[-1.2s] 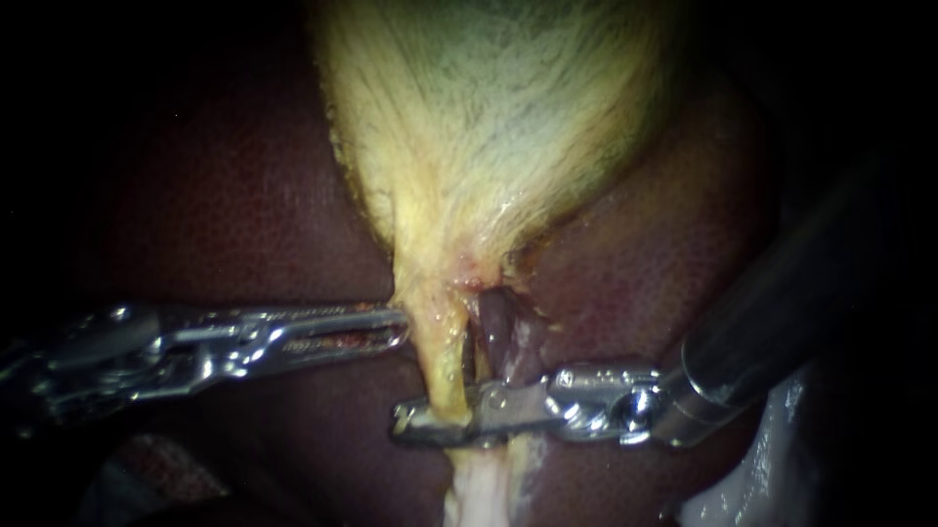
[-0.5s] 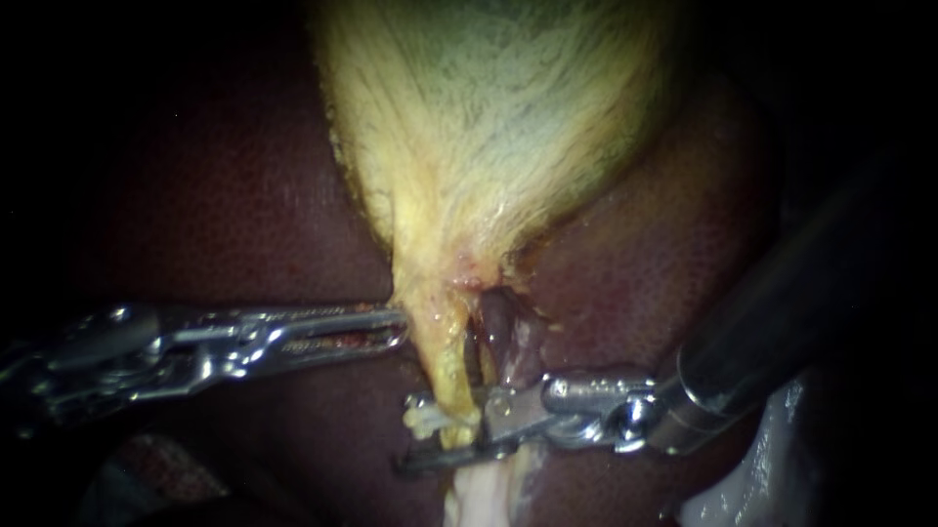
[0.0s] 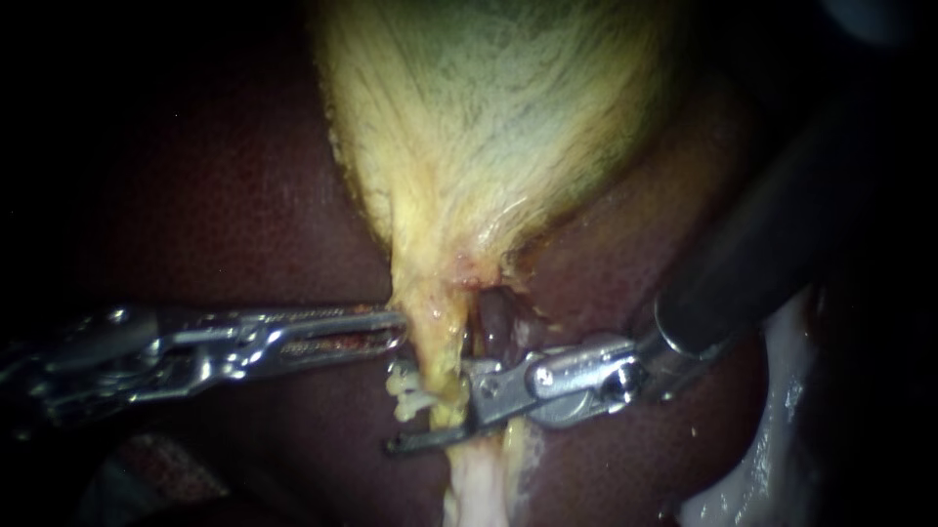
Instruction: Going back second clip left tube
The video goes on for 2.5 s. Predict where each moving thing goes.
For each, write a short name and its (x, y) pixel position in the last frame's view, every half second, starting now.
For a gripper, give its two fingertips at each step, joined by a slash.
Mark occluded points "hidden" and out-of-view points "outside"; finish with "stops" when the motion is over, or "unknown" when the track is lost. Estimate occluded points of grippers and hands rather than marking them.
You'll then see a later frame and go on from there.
white surgical clip: (421, 395) (432, 403) (443, 410) stops
left gripper: (405, 315)/(403, 341) (402, 315)/(401, 341) (400, 315)/(399, 341) (403, 314)/(402, 339) (412, 312)/(410, 338) (428, 310)/(425, 336)
right gripper: (397, 372)/(387, 448) (432, 370)/(427, 452) (466, 369)/(466, 457) (516, 334)/(523, 422) (561, 297)/(566, 388) (560, 299)/(565, 390)

